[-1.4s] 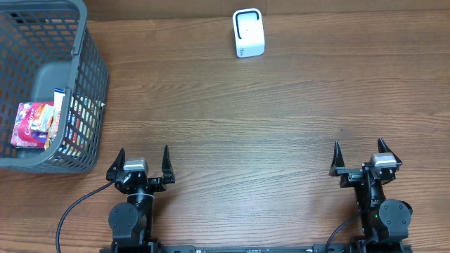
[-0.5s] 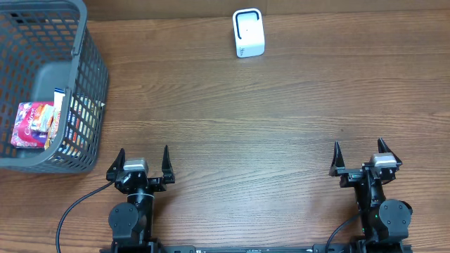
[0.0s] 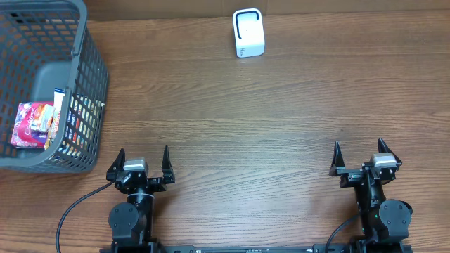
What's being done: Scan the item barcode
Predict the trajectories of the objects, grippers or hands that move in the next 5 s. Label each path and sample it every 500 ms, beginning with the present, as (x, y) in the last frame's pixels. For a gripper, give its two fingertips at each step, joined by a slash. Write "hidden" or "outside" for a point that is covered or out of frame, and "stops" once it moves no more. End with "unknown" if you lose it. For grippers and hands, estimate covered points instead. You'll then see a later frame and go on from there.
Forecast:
robot's left gripper: (126, 150)/(163, 147) (126, 150)/(163, 147) (126, 150)/(163, 147) (165, 150)/(190, 154) (153, 139)/(187, 159) (124, 116)/(171, 130) (62, 48)/(117, 43) outside outside/(8, 95) (15, 128)/(44, 101) (39, 136)/(69, 114)

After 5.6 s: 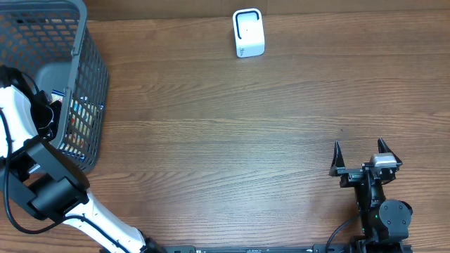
yellow snack bag: (72, 124) (39, 99) (48, 52) (143, 40) (251, 73) (269, 101) (268, 105) stops
robot's left gripper: (68, 134)/(69, 134) (36, 105)/(37, 105) (23, 47)/(23, 47) (156, 14)/(156, 14) (251, 82)/(251, 82) (255, 95)/(277, 101) (225, 26)/(261, 34) (21, 34)/(67, 10) outside/(1, 58) outside/(20, 72) outside/(18, 77)

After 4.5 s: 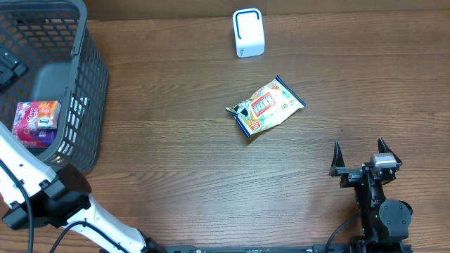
yellow snack bag: (267, 106) (267, 106) (267, 106) (267, 106) (267, 106) (267, 106) (267, 106) (267, 106) (267, 106) (275, 108) (286, 111)
small orange tissue pack: (47, 115) (47, 115) (47, 115) (47, 115) (49, 115) (49, 115) (10, 48) (154, 18) (208, 79) (232, 100) (247, 111)
robot's left gripper: outside/(20, 72) outside/(18, 77) (10, 101)/(43, 78) (23, 112)/(56, 93) (47, 121)/(76, 108) (57, 119)/(58, 118) (6, 46)/(8, 45) (154, 15)/(155, 15) (217, 82)/(218, 82) (243, 105)/(244, 105) (249, 97)/(278, 96)

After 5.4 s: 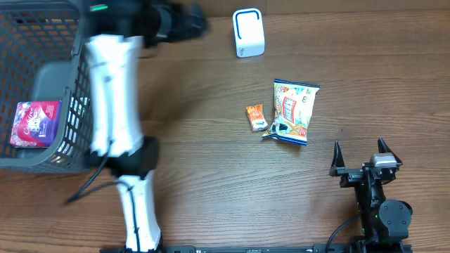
pink and purple Carefree pack: (35, 124) (35, 124) (35, 124) (35, 124) (35, 124) (35, 125) (34, 125) (20, 74) (51, 34) (180, 72) (209, 100)
robot's left gripper: (167, 35)/(202, 26) outside/(28, 35) outside/(23, 77) (17, 115)/(53, 99) (34, 119)/(69, 111) (37, 130)/(61, 122) (49, 130)/(50, 130) (16, 67)/(16, 66) (54, 31)/(54, 30) (185, 74)/(186, 74) (234, 104)/(235, 104)

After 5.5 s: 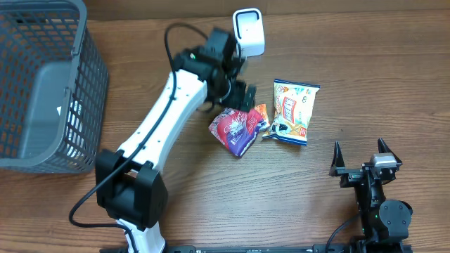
white tube with gold cap: (74, 133) (74, 133) (74, 133) (74, 133) (74, 133) (74, 133) (74, 133) (69, 128) (47, 103) (27, 51) (122, 25)
robot's left gripper: (220, 94)/(251, 101) (92, 27)/(139, 19) outside/(6, 58) (1, 108)/(32, 81) (30, 124)/(61, 100) (40, 131)/(70, 109) (53, 138)/(82, 118) (68, 145)/(90, 130) (67, 126)/(68, 125) (36, 51)/(36, 51) (124, 18)/(125, 18)

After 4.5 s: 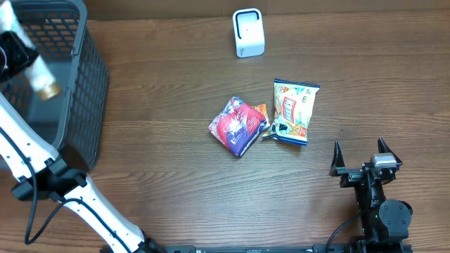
pink and purple Carefree pack: (238, 127) (238, 127) (238, 127) (240, 128) (246, 131) (255, 134) (261, 136) stops
white tube with gold cap: (27, 51) (122, 25) (199, 76) (213, 116) (216, 126) (224, 129) (229, 131) stops
robot's left gripper: (36, 51)/(36, 51) (124, 18)/(125, 18) (200, 85)/(201, 85) (207, 116)/(208, 116) (223, 129)/(225, 129) (190, 87)/(224, 84) (124, 55)/(164, 45) (88, 85)/(133, 70) (65, 115)/(112, 93) stops
robot's right gripper: (337, 143)/(378, 140) (337, 143)/(378, 140) (337, 143)/(378, 140) (337, 143)/(378, 140) (337, 143)/(378, 140) (337, 143)/(378, 140) (337, 143)/(378, 140) (337, 143)/(378, 140) (337, 143)/(378, 140) (308, 173)/(341, 141) (319, 138)/(352, 117)

